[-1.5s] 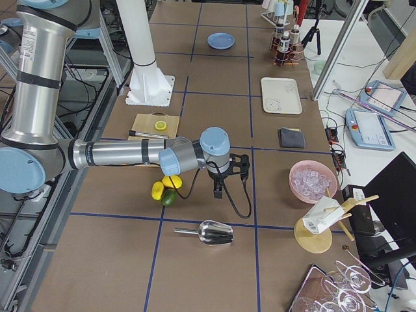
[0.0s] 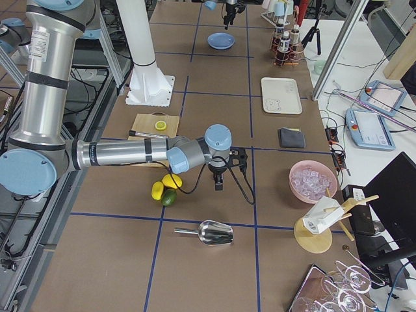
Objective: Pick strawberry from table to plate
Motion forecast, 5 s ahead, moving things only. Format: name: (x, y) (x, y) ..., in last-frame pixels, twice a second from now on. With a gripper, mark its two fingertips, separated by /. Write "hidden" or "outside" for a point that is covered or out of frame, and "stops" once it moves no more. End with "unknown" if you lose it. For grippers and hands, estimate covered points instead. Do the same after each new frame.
blue plate: (221, 41) (221, 41) (221, 41) (219, 41) (223, 46) (228, 57) (222, 81) (219, 87) (218, 90) stops
robot's left gripper: (231, 27)/(226, 31) (229, 32)/(224, 35) (226, 35)/(223, 37) (224, 38)/(224, 38) (226, 38)/(225, 38) (228, 52)/(228, 52) (218, 78)/(218, 78) (213, 87)/(213, 87) (215, 83)/(215, 83) (214, 83)/(214, 83) (219, 74)/(220, 78)
robot's right gripper: (217, 167)/(218, 186) (217, 167)/(218, 186) (217, 167)/(218, 186) (217, 166)/(218, 186) (217, 165)/(219, 185) (219, 163)/(221, 183) (220, 163)/(221, 183) (220, 163)/(222, 182) (220, 163)/(221, 182) (220, 161)/(221, 180) (221, 149)/(221, 167)

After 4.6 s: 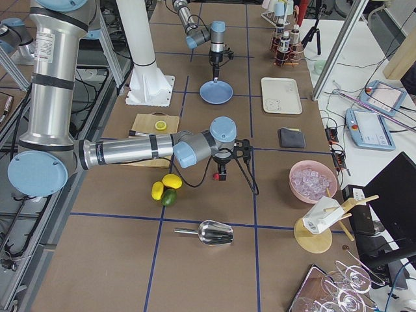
red strawberry: (216, 177) (216, 177) (216, 177) (216, 177) (216, 176) (216, 176) (217, 168) (220, 148) (220, 121) (220, 94) (219, 93)
robot's left gripper: (215, 81)/(215, 83) (221, 72)/(222, 75) (223, 70)/(225, 72) (223, 69)/(225, 72) (223, 69)/(225, 72) (224, 70)/(225, 72) (224, 70)/(226, 72) (224, 68)/(226, 70) (230, 61)/(228, 64) (232, 52)/(229, 56) (234, 47)/(230, 51)
robot's right gripper: (221, 157)/(222, 177) (220, 150)/(220, 168) (217, 163)/(217, 179) (215, 170)/(215, 185) (216, 171)/(216, 183) (216, 171)/(216, 180) (216, 169)/(217, 175) (220, 148)/(220, 154) (226, 115)/(225, 120) (220, 90)/(219, 95) (218, 87)/(217, 91)

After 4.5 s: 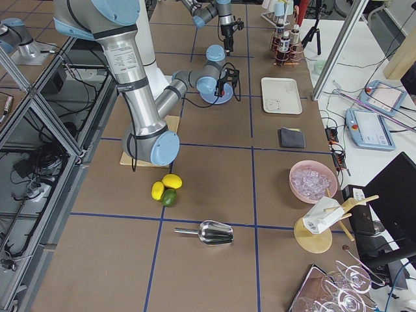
robot's left gripper: (232, 52)/(229, 56) (234, 47)/(230, 51) (234, 47)/(230, 51) (234, 47)/(230, 51) (234, 47)/(230, 51) (234, 47)/(230, 51) (234, 47)/(230, 51) (234, 41)/(230, 46) (241, 22)/(235, 28) (239, 3)/(233, 9) (227, 3)/(222, 7)
robot's right gripper: (220, 90)/(219, 95) (218, 87)/(217, 91) (218, 91)/(216, 95) (217, 92)/(215, 96) (217, 92)/(215, 96) (217, 90)/(215, 96) (220, 84)/(216, 94) (221, 93)/(219, 104) (230, 120)/(231, 134) (232, 156)/(235, 174) (226, 183)/(230, 205)

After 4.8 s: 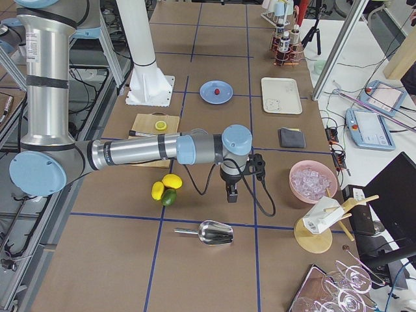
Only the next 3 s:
robot's left gripper: (230, 3)/(224, 7) (226, 2)/(220, 6) outside/(223, 4) outside/(222, 2) stops
robot's right gripper: (228, 176)/(230, 197) (227, 186)/(230, 209) (225, 189)/(228, 212) (226, 185)/(229, 208) (226, 184)/(230, 207) (223, 187)/(226, 210) (224, 187)/(228, 210)

